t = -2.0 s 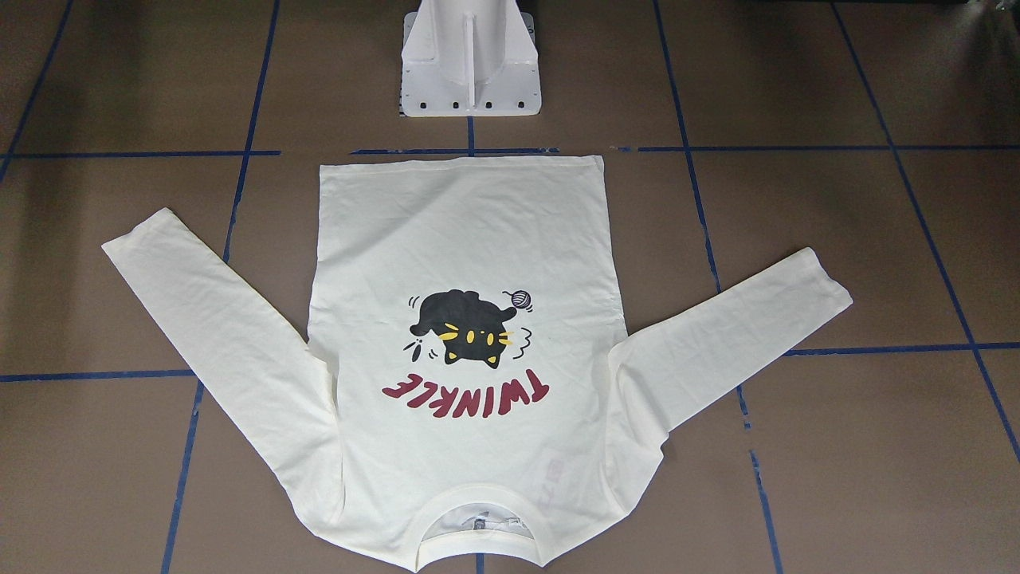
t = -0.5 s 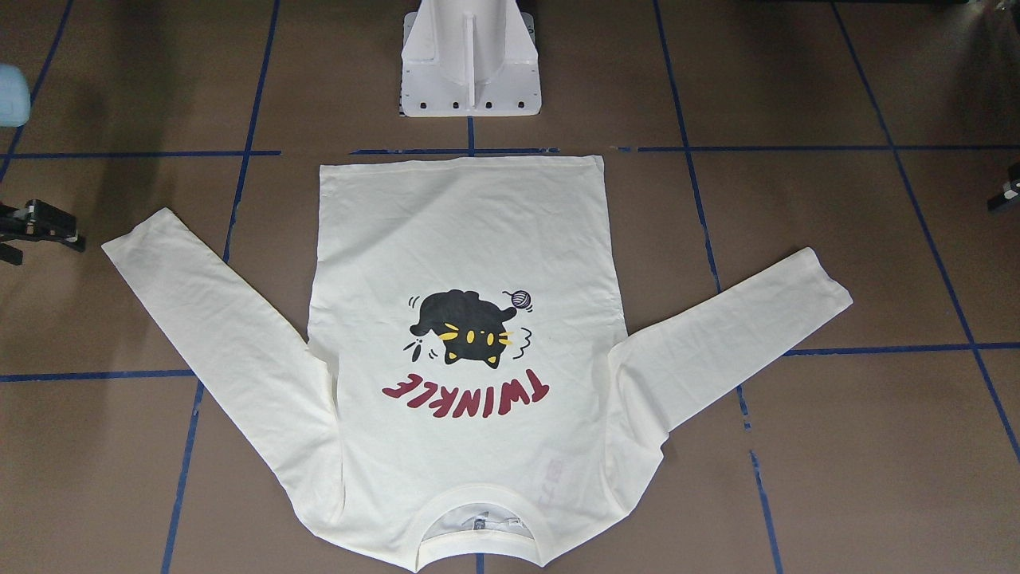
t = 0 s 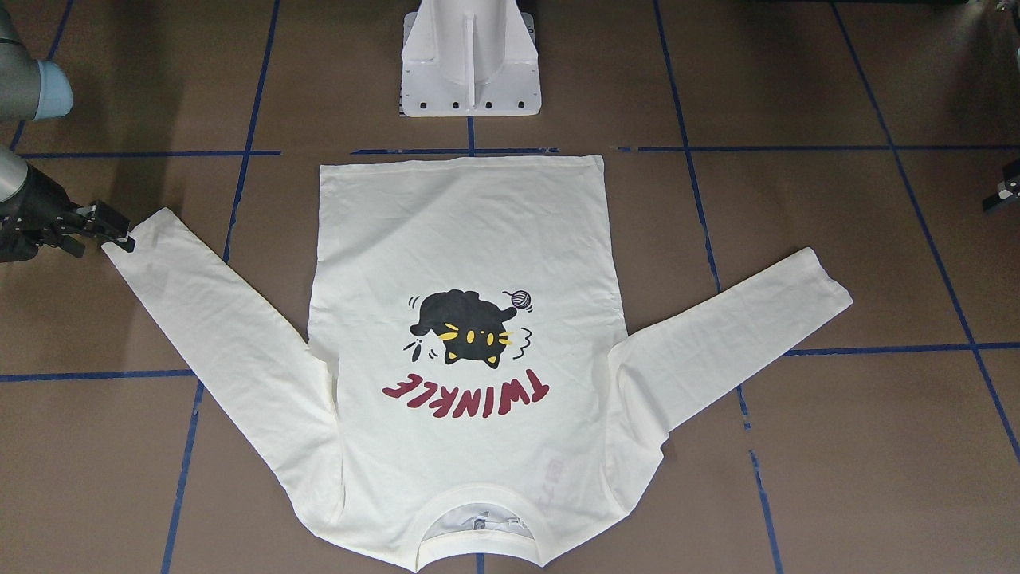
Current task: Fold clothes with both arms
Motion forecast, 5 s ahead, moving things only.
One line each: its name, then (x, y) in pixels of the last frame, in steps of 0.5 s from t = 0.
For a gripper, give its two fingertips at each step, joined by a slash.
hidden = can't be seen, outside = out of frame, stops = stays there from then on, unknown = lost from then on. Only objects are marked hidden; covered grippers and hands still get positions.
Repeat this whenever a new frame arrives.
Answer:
white long-sleeve shirt with cat print: (472, 359) (472, 359) (472, 359) (472, 359) (479, 362) (487, 365) stops
robot's left gripper: outside/(987, 212) outside/(987, 211) outside/(986, 208) outside/(984, 205) outside/(984, 203) outside/(983, 201) outside/(982, 203) outside/(965, 205) (943, 272)/(890, 258) (874, 300)/(833, 295) (867, 313)/(834, 309)
robot's right gripper: (132, 250)/(84, 255) (133, 254)/(89, 256) (124, 254)/(102, 255) (125, 247)/(124, 247) (168, 258)/(167, 258) (392, 298)/(392, 298) (585, 289)/(582, 289) (640, 288)/(613, 289) (533, 293)/(476, 288) (314, 295)/(267, 284) (278, 298)/(232, 285)

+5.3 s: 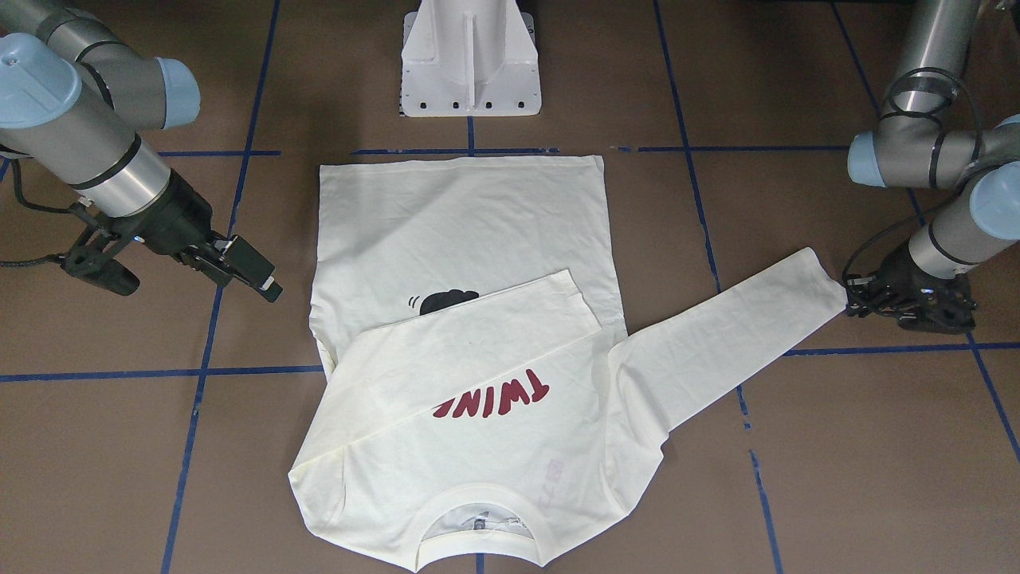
white long-sleeve shirt with cat print: (494, 364) (494, 364) (494, 364) (494, 364) (486, 365) (478, 366) (470, 367) stops
robot's left gripper: (859, 315)/(848, 314) (865, 314)/(844, 312) (861, 310)/(839, 307) (850, 304)/(837, 303) (817, 276)/(816, 276) (692, 248)/(691, 247) (430, 273)/(429, 273) (342, 307)/(341, 307) (351, 293)/(321, 291) (474, 244)/(427, 237) (563, 217)/(526, 210)
robot's right gripper: (277, 298)/(231, 285) (275, 299)/(230, 285) (277, 298)/(231, 284) (279, 296)/(233, 282) (277, 288)/(232, 276) (187, 266)/(144, 255) (100, 243)/(58, 237) (84, 237)/(42, 231) (117, 235)/(74, 229) (246, 215)/(203, 207) (335, 186)/(296, 178)

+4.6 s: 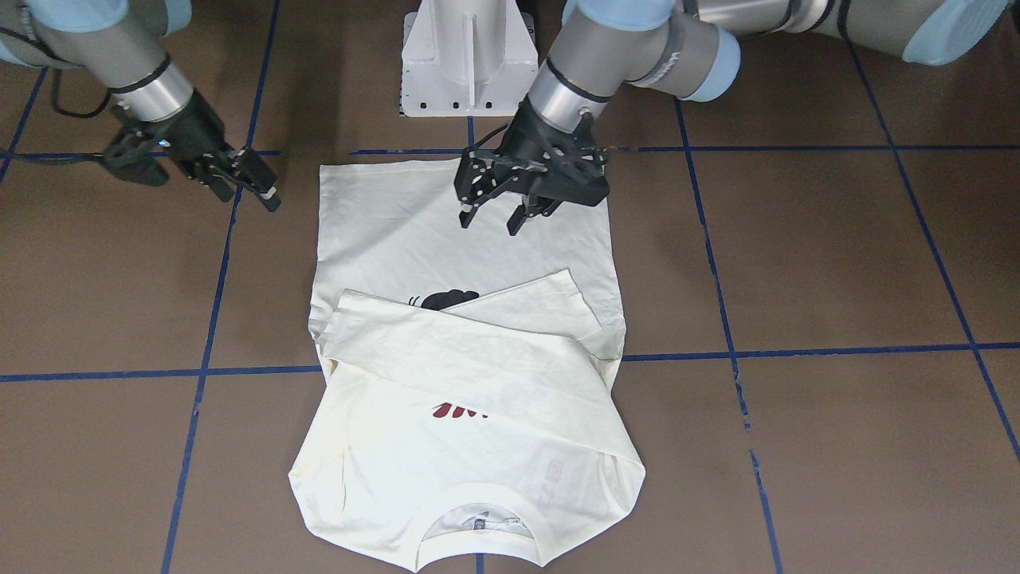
robot's left gripper: (502, 235)/(457, 228) (570, 216)/(535, 211) (578, 217)/(542, 213) (578, 217)/(542, 213) (578, 217)/(542, 213) (588, 219)/(553, 221) (598, 198)/(567, 205) (610, 166)/(582, 176) (615, 157)/(588, 167) stops
robot's right gripper: (273, 211)/(230, 202) (341, 182)/(303, 174) (346, 176)/(316, 167) (342, 174)/(322, 168) (330, 172)/(330, 172) (332, 165)/(332, 165) stops

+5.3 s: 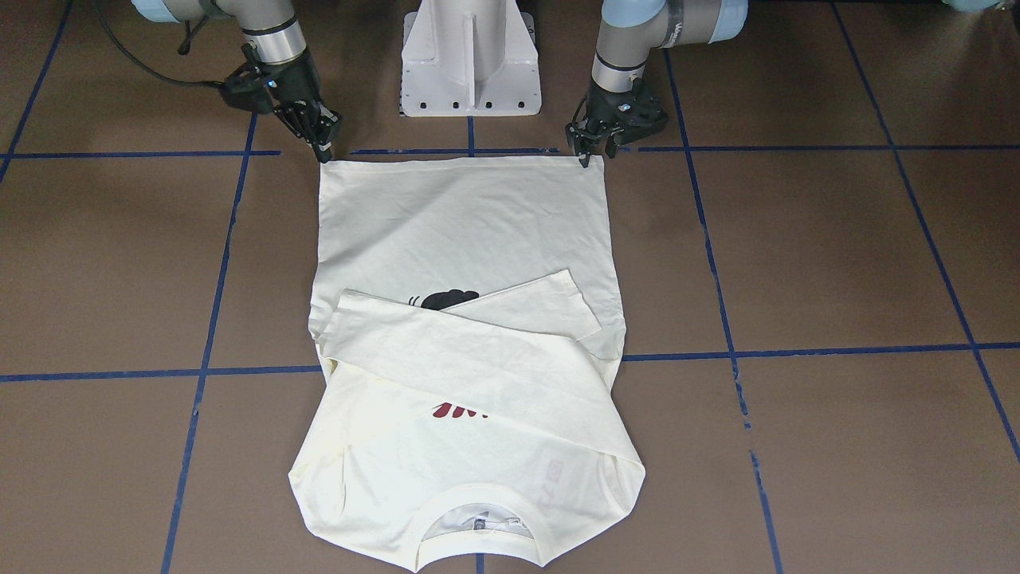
white long-sleeve shirt with cat print: (467, 367) (467, 367) (467, 367) (461, 336) (456, 313) (457, 344) (457, 368) (457, 376) (458, 383) stops
robot's left gripper: (607, 158)/(583, 167) (603, 162)/(589, 167) (594, 161)/(593, 161) (587, 124)/(586, 124) (580, 89)/(580, 89) (601, 179)/(600, 179) (632, 297)/(631, 297) (641, 372)/(641, 373) (637, 396)/(636, 397) (641, 407)/(641, 407) (645, 413)/(644, 413)
robot's right gripper: (327, 164)/(327, 164) (327, 164)/(327, 164) (327, 164)/(327, 164) (311, 131)/(311, 131) (302, 104)/(302, 104) (286, 183)/(286, 183) (265, 298)/(265, 298) (271, 374)/(271, 374) (270, 392)/(270, 392) (276, 398)/(275, 398) (277, 405)/(277, 405)

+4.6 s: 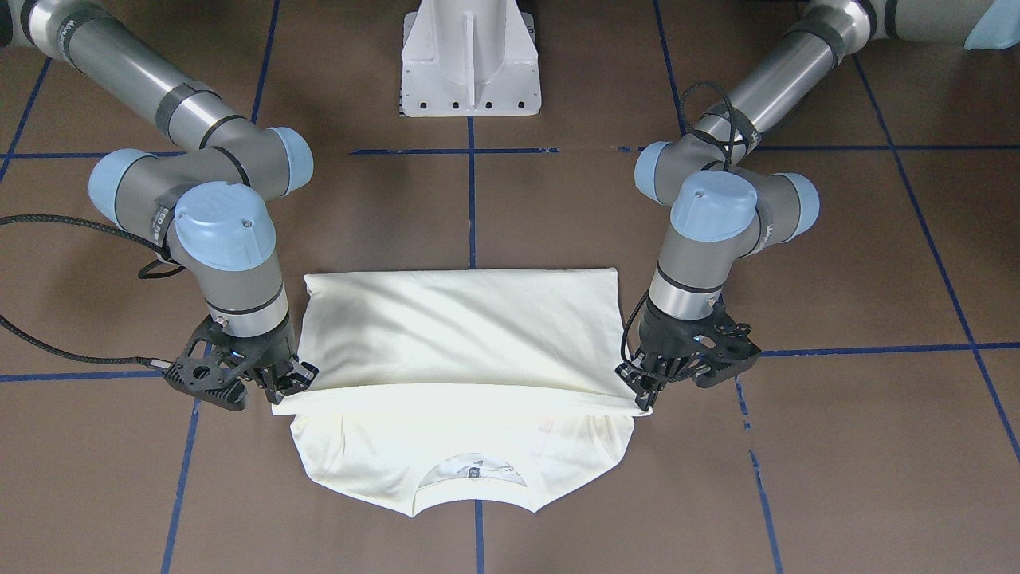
white long-sleeve shirt with cat print: (461, 387) (461, 388) (462, 389) (462, 389) (462, 389) (462, 389) (462, 389) (461, 385) (451, 356) (427, 298) (403, 240)
robot's left gripper: (643, 408)/(642, 409) (645, 414)/(645, 414) (648, 413)/(640, 416) (651, 412)/(639, 416) (652, 412)/(640, 415) (650, 412)/(638, 415) (650, 412)/(638, 416) (651, 412)/(640, 416) (655, 414)/(643, 418) (620, 362)/(607, 364) (586, 279)/(567, 279)
robot's right gripper: (278, 401)/(277, 401) (278, 406)/(277, 406) (295, 411)/(285, 408) (324, 346)/(298, 336) (322, 295)/(295, 279) (328, 292)/(300, 273) (331, 289)/(306, 272) (325, 281)/(319, 277) (340, 204)/(339, 203) (352, 58)/(350, 58) (358, 68)/(326, 57)

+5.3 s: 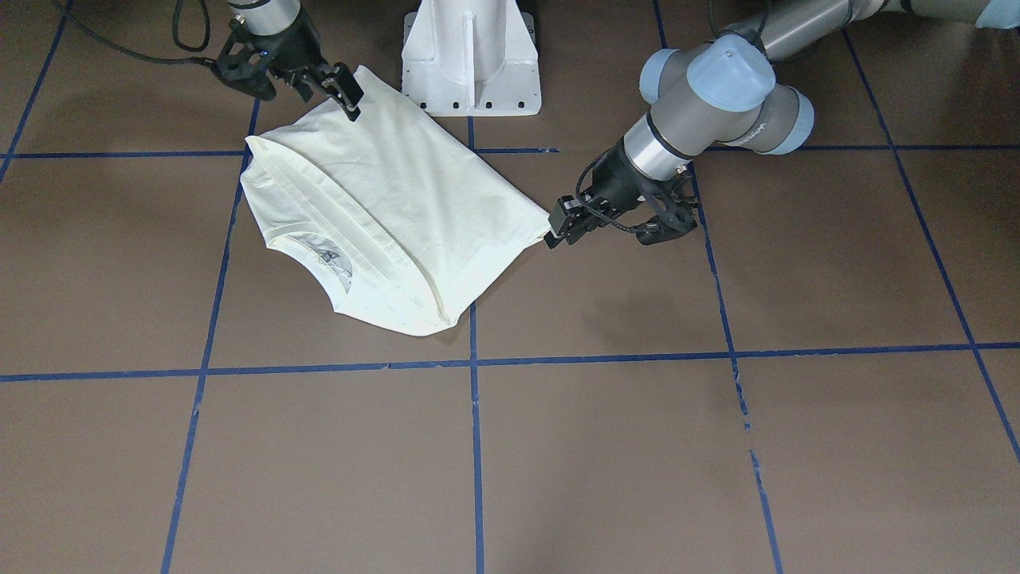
white long-sleeve shirt with cat print: (389, 207) (390, 207) (391, 207) (391, 208) (399, 216) (433, 253) (457, 283) (460, 298) stops
robot's left gripper: (566, 245)/(548, 248) (555, 219)/(526, 228) (553, 213)/(525, 222) (553, 214)/(533, 221) (553, 226)/(553, 226) (579, 269)/(578, 270) (568, 396)/(567, 396) (588, 366)/(560, 372) (616, 309)/(591, 311) stops
robot's right gripper: (356, 119)/(312, 102) (328, 185)/(279, 172) (336, 188)/(286, 177) (343, 186)/(293, 175) (342, 186)/(292, 175) (347, 192)/(297, 181) (367, 192)/(318, 183) (411, 198)/(361, 190) (442, 197)/(392, 191) (405, 196)/(355, 192) (374, 183)/(322, 180)

